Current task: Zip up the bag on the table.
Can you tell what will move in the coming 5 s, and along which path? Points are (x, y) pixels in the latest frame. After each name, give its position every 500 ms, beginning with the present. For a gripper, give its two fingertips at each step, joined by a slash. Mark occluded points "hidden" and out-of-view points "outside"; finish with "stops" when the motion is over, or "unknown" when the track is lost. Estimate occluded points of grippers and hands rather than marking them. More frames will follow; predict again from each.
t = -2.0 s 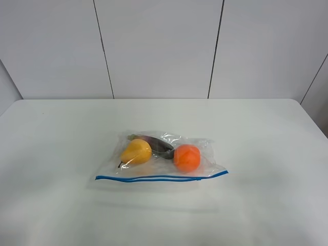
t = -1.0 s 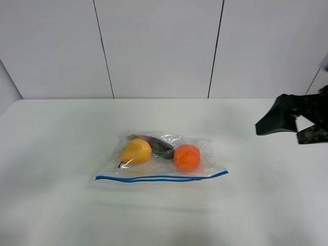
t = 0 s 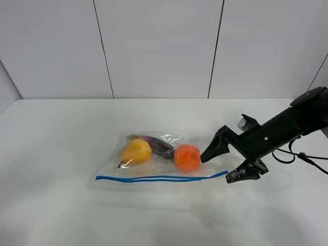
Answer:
clear zip bag with blue zipper and toy produce: (161, 158) (161, 158) (160, 157) (158, 157) (157, 157) (149, 147) (148, 144) stops
left gripper: outside outside outside outside outside outside outside outside outside (62, 100)/(69, 141) (134, 100)/(142, 146)
right gripper: (202, 161)/(227, 181) (207, 166)/(218, 176) (209, 168)/(216, 175) (211, 170)/(214, 174) (209, 166)/(211, 169) (199, 139)/(201, 143) (198, 132)/(200, 136) stops

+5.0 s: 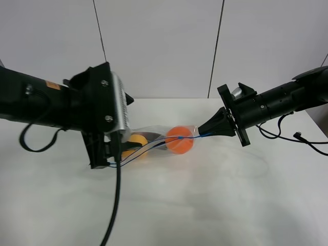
clear zip bag with blue zipper and toy produce: (148, 144) (148, 144) (148, 144) (148, 144) (148, 144) (148, 144) (148, 144) (148, 143) (149, 142) (153, 138) (154, 137)
left gripper: (134, 100)/(142, 146) (174, 113)/(180, 150) (181, 121)/(187, 150) (184, 131)/(187, 144) (181, 136)/(182, 140) (179, 137)/(180, 139) (179, 136)/(180, 138) (169, 132)/(170, 134) (144, 144)/(145, 146) (110, 142)/(111, 144) (96, 139)/(97, 142)

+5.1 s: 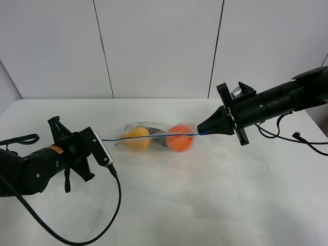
clear zip bag with blue zipper and toy produce: (154, 137) (153, 139) (153, 139) (153, 139) (153, 139) (153, 139) (153, 139) (153, 139) (159, 143) (160, 151) (160, 150)
left gripper: (94, 139)/(95, 141) (74, 139)/(76, 154) (57, 137)/(70, 141) (42, 146)/(75, 145) (23, 151)/(56, 151) (4, 189)/(19, 188) outside outside outside outside outside
right gripper: (197, 130)/(199, 134) (198, 130)/(200, 134) (198, 130)/(200, 134) (198, 130)/(200, 134) (198, 130)/(200, 134) (198, 130)/(200, 134) (198, 130)/(200, 134) (198, 130)/(200, 134) (197, 130)/(213, 148) (237, 140)/(271, 143) (268, 158)/(306, 157)

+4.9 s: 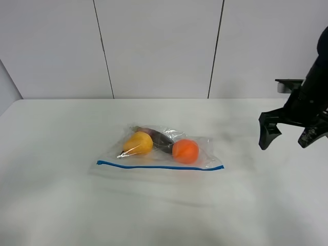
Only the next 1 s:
right gripper: (263, 149)/(302, 147) (296, 204)/(326, 207) (322, 208)/(327, 210)

